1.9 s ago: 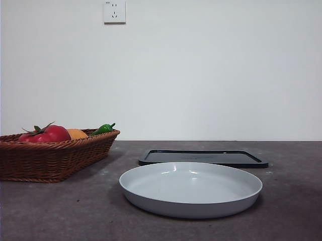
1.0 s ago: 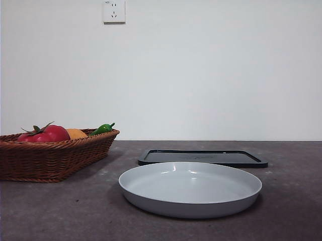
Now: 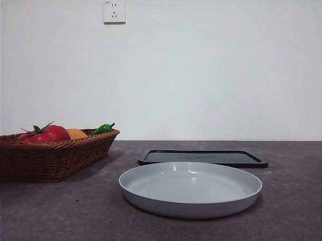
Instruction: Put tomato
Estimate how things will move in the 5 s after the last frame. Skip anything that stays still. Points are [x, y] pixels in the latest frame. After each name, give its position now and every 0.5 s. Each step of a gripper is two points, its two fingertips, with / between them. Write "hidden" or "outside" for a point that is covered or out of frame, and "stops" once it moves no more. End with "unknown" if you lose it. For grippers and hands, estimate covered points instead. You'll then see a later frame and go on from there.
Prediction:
red tomato: [45, 148] [45, 148] [45, 148] [45, 148] [45, 148] [44, 148] [65, 119] [126, 84] [173, 136] [182, 163] [184, 165]
left gripper: outside outside [21, 19]/[0, 30] [41, 60]/[11, 69] [61, 113]/[25, 118] [63, 135]/[26, 137] [85, 117]/[49, 121] [145, 77]/[111, 85] [194, 133]/[159, 135] [203, 163]/[167, 163] [206, 139]/[164, 145]

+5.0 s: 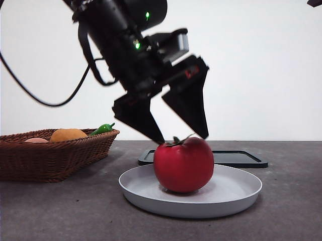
red tomato: [184, 165] [190, 165] [187, 165] [185, 165] [186, 165] [186, 165] [185, 165] [186, 165] [186, 165] [185, 157] [178, 88]
left gripper: [206, 138]/[164, 145] [156, 35]/[119, 55] [46, 13]/[27, 33] outside outside outside outside outside outside outside outside
right gripper: [292, 0]/[307, 4] [294, 0]/[309, 5] [294, 0]/[309, 5] [293, 0]/[308, 7] [247, 2]/[268, 36] [203, 60]/[231, 85] [174, 114]/[206, 123] [163, 141]/[197, 139] [160, 156]/[199, 150] [165, 161]/[201, 151] [160, 90]/[194, 86]

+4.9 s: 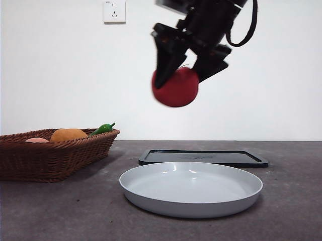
red tomato: [175, 86] [195, 104] [197, 133] [198, 143] [196, 144] stops
right gripper: [156, 88]/[192, 85] [180, 105]/[210, 101] [183, 135]/[211, 130] [183, 145]/[211, 140] [180, 145]/[212, 141] [182, 140]/[213, 139] [191, 96]/[223, 99] [220, 26]/[247, 35] outside [302, 0]/[317, 13] [302, 0]/[317, 9]

